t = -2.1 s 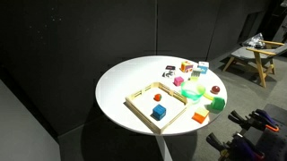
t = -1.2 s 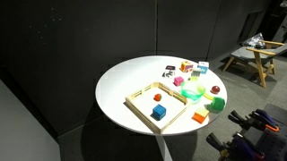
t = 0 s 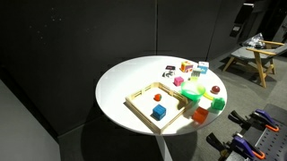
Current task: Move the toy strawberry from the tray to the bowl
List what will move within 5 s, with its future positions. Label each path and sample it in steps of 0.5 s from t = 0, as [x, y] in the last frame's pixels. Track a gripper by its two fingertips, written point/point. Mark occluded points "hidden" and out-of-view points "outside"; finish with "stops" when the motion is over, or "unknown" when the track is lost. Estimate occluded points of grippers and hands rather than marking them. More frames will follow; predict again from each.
gripper: [236, 34]/[233, 38] [219, 42]/[215, 46] [207, 52]/[202, 57] [198, 57]/[190, 62] [195, 59]/[187, 65] [195, 59]/[187, 65] [191, 62]/[183, 69] [184, 67]/[177, 74] [178, 71]/[172, 78] [173, 78]/[168, 85] [171, 82]/[165, 89]

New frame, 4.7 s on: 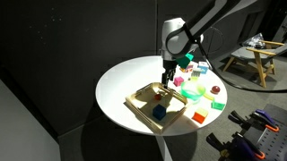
red toy strawberry: [158, 97] [158, 97] [158, 97] [158, 97] [158, 97] [158, 97] [158, 96] [158, 95] [159, 92] [160, 86] [163, 77]
gripper: [172, 80]/[166, 87] [169, 83]/[163, 90] [165, 83]/[159, 90] [162, 84]/[156, 91] [162, 87]/[156, 94] [162, 88]/[156, 96] [161, 91]/[157, 96] [160, 92]/[157, 96] [161, 89]/[158, 92] [162, 82]/[158, 85] [165, 74]/[161, 77]

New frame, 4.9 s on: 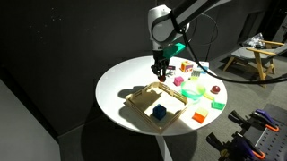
red toy strawberry: [162, 78] [171, 72] [181, 68] [190, 65] [194, 90] [195, 95] [195, 95] [193, 93] [193, 91] stops
gripper: [165, 75]/[160, 78] [173, 68]/[168, 71] [185, 63]/[180, 65] [195, 61]/[189, 63] [201, 63]/[195, 65] [201, 63]/[196, 65] [198, 64]/[193, 66] [196, 64]/[186, 68] [199, 65]/[189, 71] [209, 60]/[199, 66] [215, 57]/[205, 63]

